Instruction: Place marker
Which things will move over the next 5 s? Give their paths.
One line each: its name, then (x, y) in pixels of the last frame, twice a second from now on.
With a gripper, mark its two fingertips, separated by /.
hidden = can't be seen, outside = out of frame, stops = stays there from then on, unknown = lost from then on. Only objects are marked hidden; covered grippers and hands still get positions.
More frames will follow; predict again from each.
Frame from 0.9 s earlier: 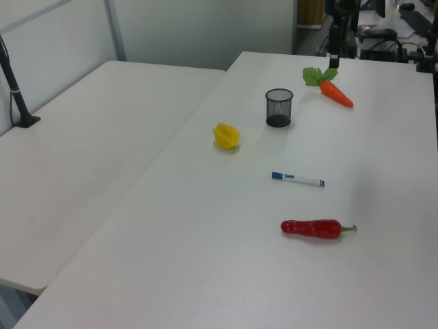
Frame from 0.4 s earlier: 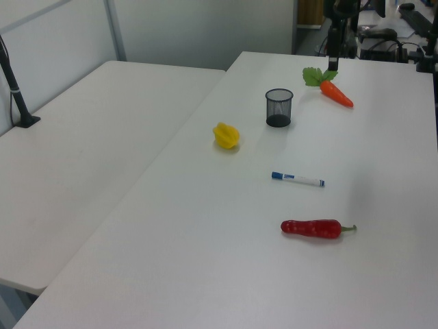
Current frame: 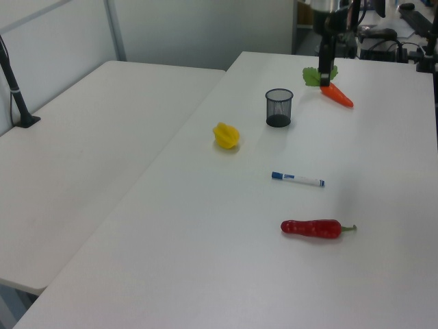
blue and white marker: (298, 179) (298, 179) (298, 179) (298, 179) (298, 179) (297, 177) (299, 158) (305, 117) (308, 90) (306, 62) (289, 64)
gripper: (328, 71)/(324, 86) (312, 114)/(307, 132) (297, 146)/(291, 164) (291, 160)/(285, 177) (283, 173)/(280, 181) (282, 176)/(280, 180) (284, 160)/(282, 164) (288, 116)/(286, 120) (292, 88)/(290, 91) (294, 57)/(292, 59) (278, 55)/(275, 57)

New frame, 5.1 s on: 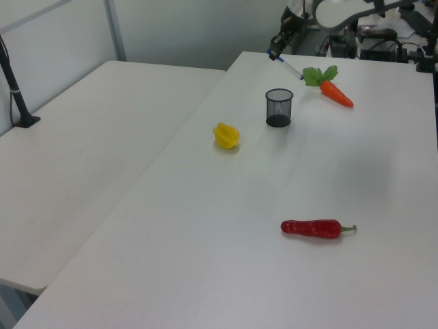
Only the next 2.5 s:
blue and white marker: (285, 64) (272, 77) (270, 85) (274, 96) (276, 101) (276, 101)
gripper: (275, 57)/(272, 59) (262, 69)/(259, 71) (262, 76)/(259, 78) (268, 70)/(255, 80) (262, 77)/(248, 90) (279, 83)/(268, 99)

